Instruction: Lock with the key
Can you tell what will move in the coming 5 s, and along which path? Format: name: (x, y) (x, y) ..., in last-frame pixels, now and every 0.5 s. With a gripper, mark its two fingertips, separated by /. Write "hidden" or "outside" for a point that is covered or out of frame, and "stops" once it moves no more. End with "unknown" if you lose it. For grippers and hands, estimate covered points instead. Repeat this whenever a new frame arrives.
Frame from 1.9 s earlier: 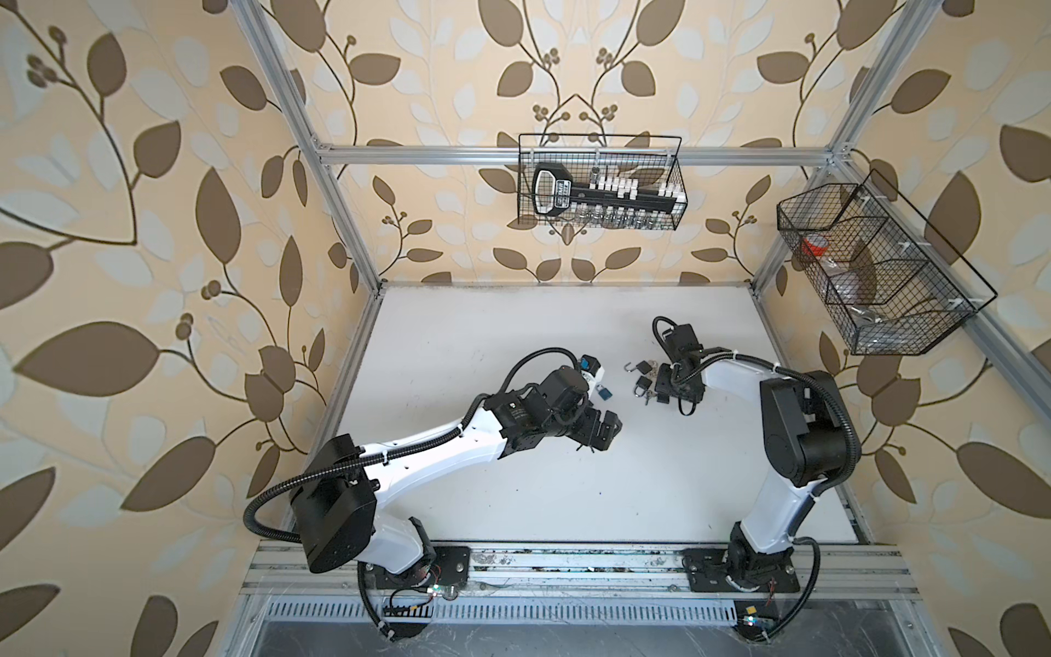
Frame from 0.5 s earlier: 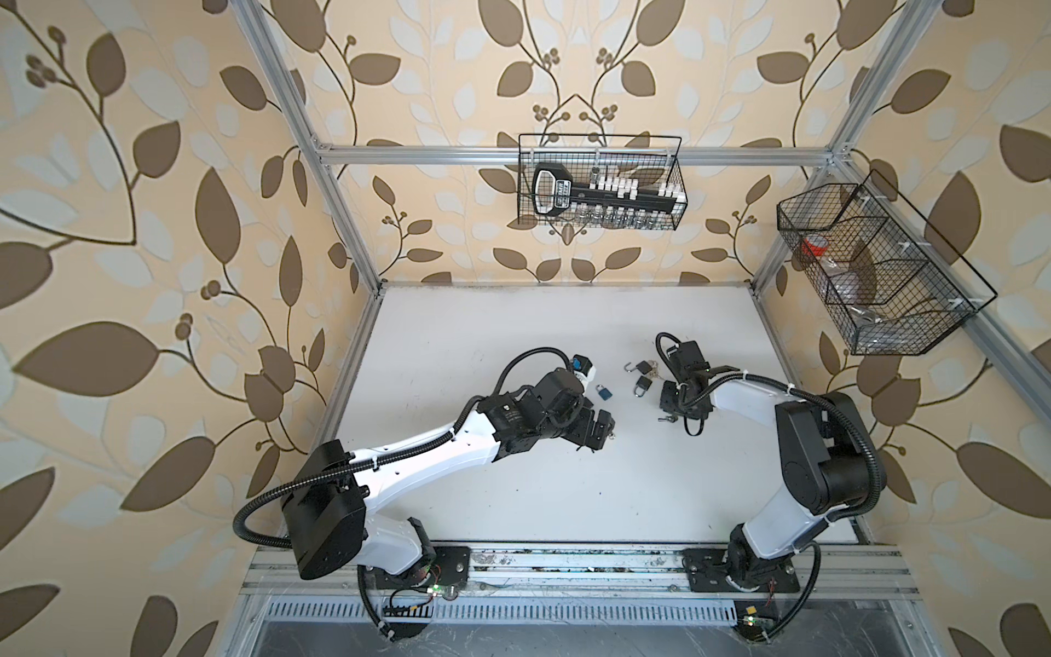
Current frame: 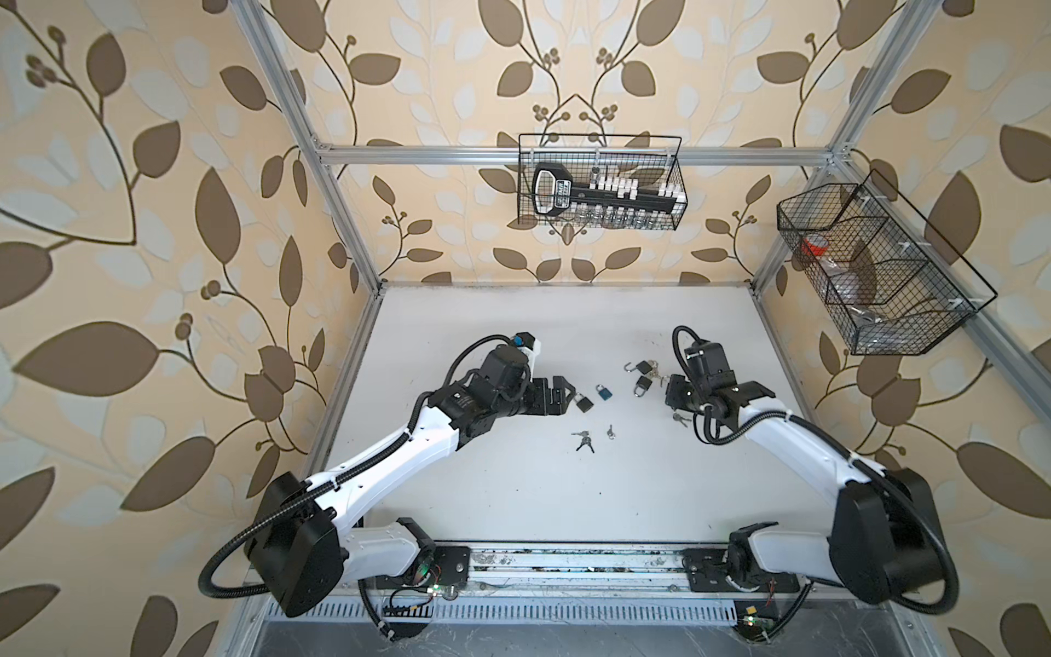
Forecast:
black padlock: (675, 399) (609, 399) (593, 403) (586, 405) (585, 405) (578, 399) (571, 386) (572, 381) (574, 380) stops
bunch of silver keys: (680, 419) (611, 420) (599, 423) (594, 424) (592, 424) (582, 422) (590, 406) (585, 402) (587, 401) stops
robot's left gripper: (537, 392)/(575, 393) (542, 379)/(565, 379) (568, 383)/(579, 385) (579, 390)/(584, 391) (581, 392)/(582, 393) (572, 384)/(573, 384) (560, 372)/(561, 372) (560, 367)/(561, 367) (564, 365)/(564, 364) (564, 361)/(565, 361) (574, 358)/(575, 358)
robot's right gripper: (670, 392)/(682, 395) (608, 401)/(616, 396) (586, 408)/(592, 401) (584, 408)/(589, 400) (584, 406)/(589, 399) (604, 391)/(616, 374) (587, 397)/(597, 374) (573, 390)/(579, 375) (571, 385)/(575, 377) (571, 384)/(573, 379) (579, 382)/(579, 378)

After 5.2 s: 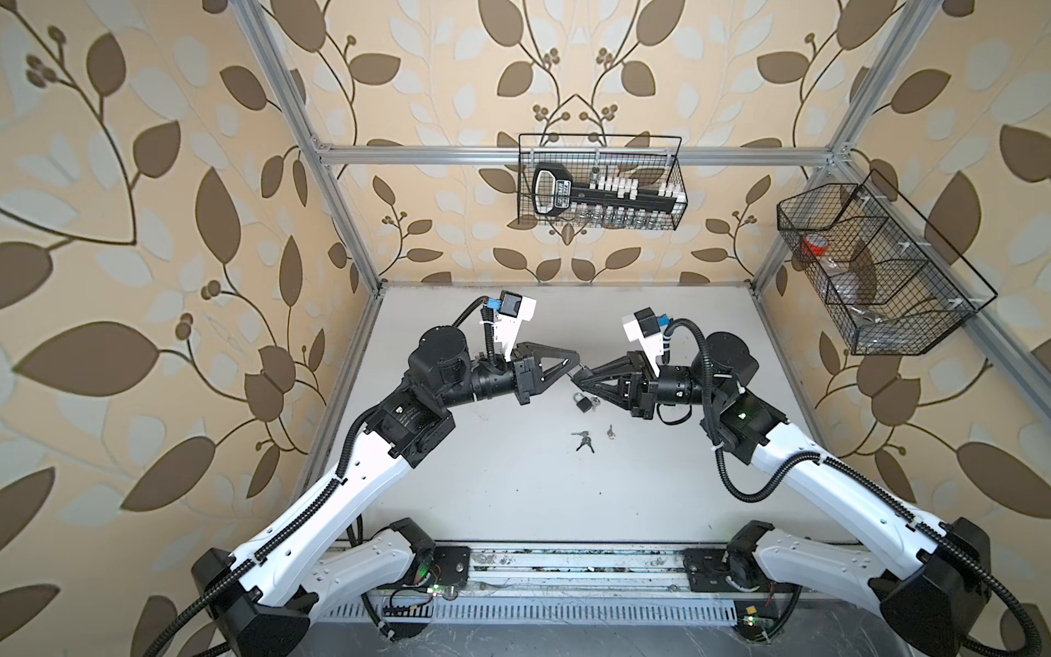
black padlock: (581, 374) (581, 374) (581, 373) (582, 371) (585, 366) (584, 362) (575, 366) (555, 382) stops
bunch of silver keys: (594, 396) (594, 396) (594, 396) (595, 394) (598, 390) (598, 387) (589, 389) (568, 402) stops
robot's left gripper: (576, 356)/(577, 357) (579, 356)/(580, 357) (581, 358)/(582, 359) (583, 357)/(584, 358) (584, 352)/(586, 354) (586, 347)/(587, 348) (578, 367)/(580, 369) (556, 368)/(558, 369) stops
robot's right gripper: (581, 383)/(581, 379) (583, 382)/(581, 380) (581, 381)/(580, 379) (583, 378)/(582, 376) (583, 371)/(581, 368) (582, 363)/(580, 360) (590, 369)/(588, 355) (589, 398)/(598, 378) (565, 402)/(577, 382) (562, 401)/(569, 391) (567, 397)/(570, 392)

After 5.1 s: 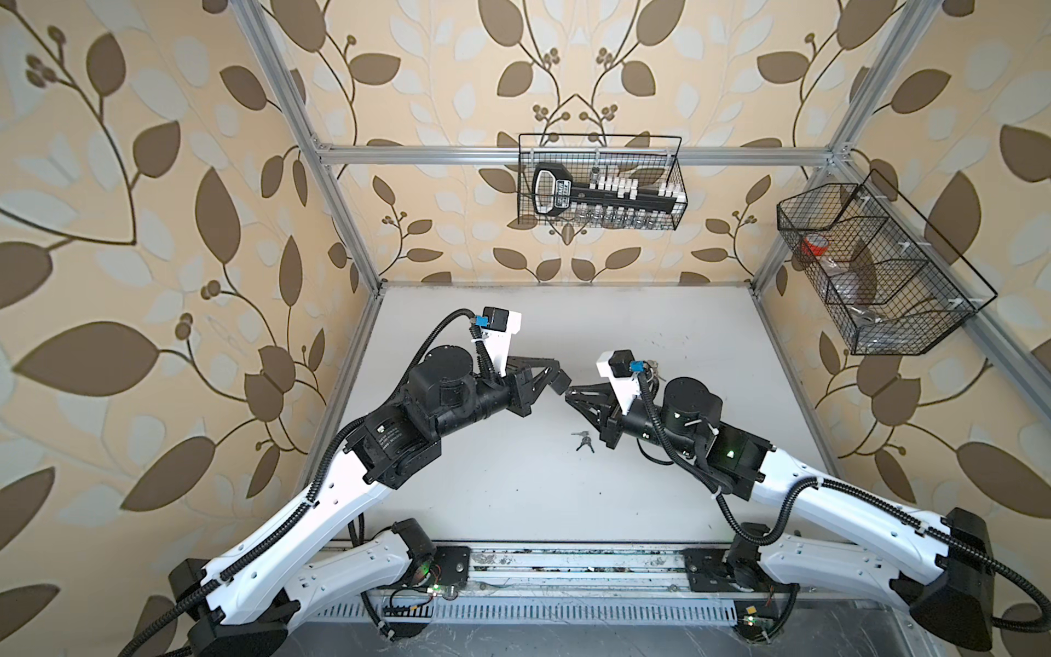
black padlock: (555, 378) (552, 378) (549, 378) (529, 390) (517, 397) (505, 402) (494, 407) (496, 407) (504, 404) (535, 406) (554, 407)
bunch of silver keys: (570, 397) (575, 401) (580, 404) (580, 436) (572, 444) (563, 447) stops
robot's left gripper: (556, 365)/(558, 365) (554, 366)/(556, 367) (546, 363)/(547, 363) (529, 377)/(531, 377) (491, 394)/(493, 393) (487, 395)/(489, 394) (489, 396)/(491, 395) (490, 397)/(492, 396) (499, 393)/(501, 392) (541, 394)/(542, 394) (554, 394)/(555, 395)
robot's right gripper: (567, 397)/(571, 392) (572, 399)/(575, 394) (577, 407)/(580, 403) (579, 432)/(582, 429) (564, 450)/(567, 447) (551, 453)/(552, 452) (558, 449)/(559, 448) (553, 444)/(560, 439) (562, 419)/(574, 409) (557, 438)/(571, 416) (559, 426)/(576, 404)

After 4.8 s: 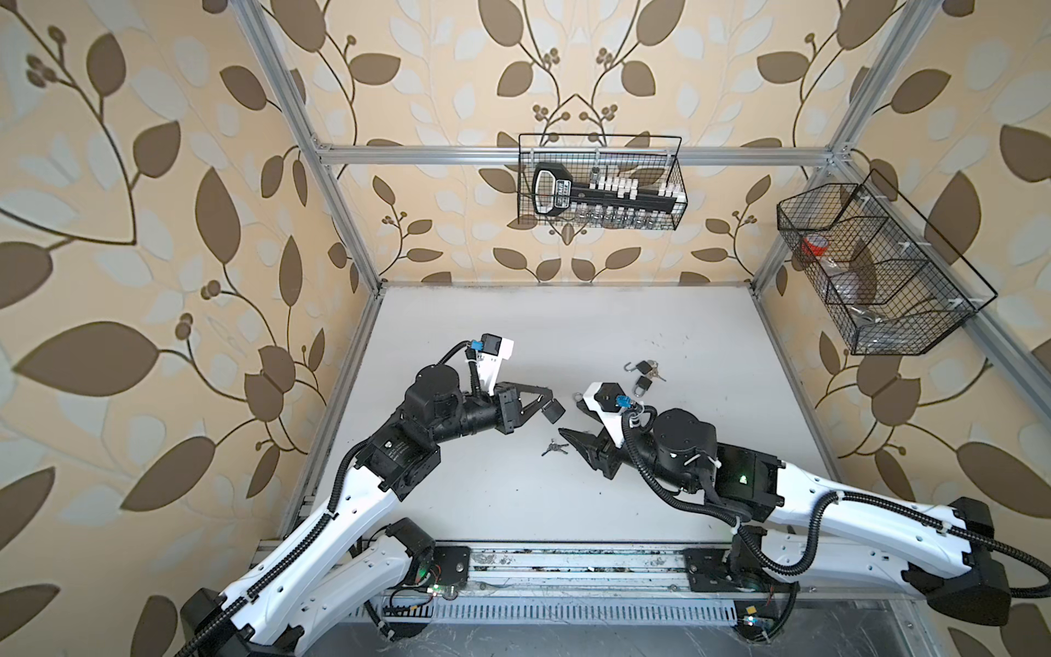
black padlock: (552, 407) (557, 407) (560, 406) (560, 407) (560, 407) (558, 407) (566, 406) (584, 403) (578, 405) (566, 409) (556, 408)
robot's left gripper: (550, 394)/(551, 394) (556, 394)/(557, 395) (558, 393)/(559, 394) (560, 397)/(562, 398) (559, 398)/(560, 398) (558, 397)/(560, 398) (554, 394)/(563, 397) (497, 386)/(539, 385) (480, 406)/(524, 403) (475, 411)/(515, 402) (472, 419)/(506, 404)
robot's right gripper: (561, 430)/(577, 407) (558, 422)/(574, 403) (558, 420)/(577, 398) (551, 415)/(568, 394) (550, 418)/(568, 393) (550, 419)/(564, 399) (559, 416)/(569, 402) (587, 401)/(598, 392) (576, 417)/(586, 410) (561, 415)/(571, 410) (553, 411)/(562, 406)

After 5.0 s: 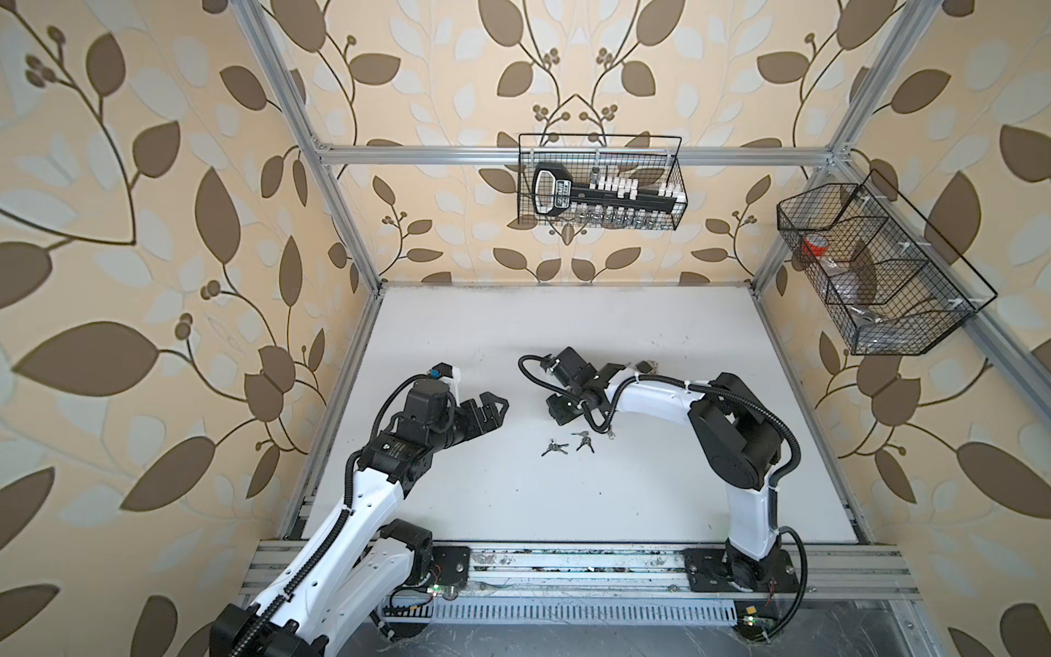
small dark padlock: hidden hidden hidden hidden hidden hidden (642, 386) (644, 388) (650, 396) (663, 409) (662, 409)
robot's left gripper: (472, 419)/(506, 404) (474, 418)/(508, 404) (473, 417)/(507, 403) (481, 414)/(513, 403) (536, 427)/(569, 429) (574, 418)/(608, 427) stops
robot's right gripper: (553, 412)/(562, 406) (552, 412)/(561, 406) (550, 413)/(562, 405) (547, 396)/(565, 384) (616, 382)/(635, 378) (639, 379)/(658, 379) (638, 375)/(659, 374) (641, 376)/(662, 375) (651, 388)/(672, 388) (654, 404)/(674, 406) (656, 404)/(667, 406)

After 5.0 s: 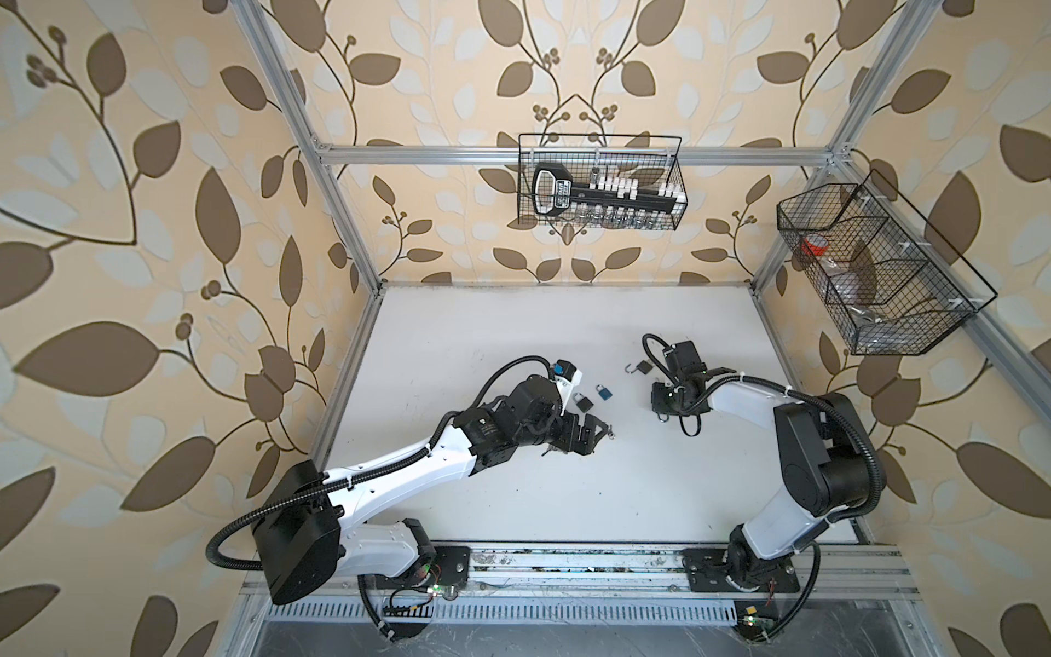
small dark padlock: (662, 409) (670, 424) (669, 430) (665, 431) (662, 431) (650, 423) (655, 411) (660, 399) stops
robot's left gripper: (569, 415)/(606, 429) (564, 419)/(601, 435) (564, 424)/(602, 442) (560, 419)/(598, 436) (511, 406)/(543, 395) (513, 406)/(544, 393) (548, 414)/(581, 418) (579, 427)/(613, 445) stops
robot's right gripper: (656, 404)/(667, 406) (664, 417)/(676, 420) (661, 426)/(683, 432) (657, 430)/(681, 437) (655, 433)/(678, 439) (635, 419)/(658, 425) (639, 406)/(663, 410) (651, 395)/(676, 398) (648, 399)/(672, 401) (656, 405)/(674, 407) (659, 409)/(671, 411)

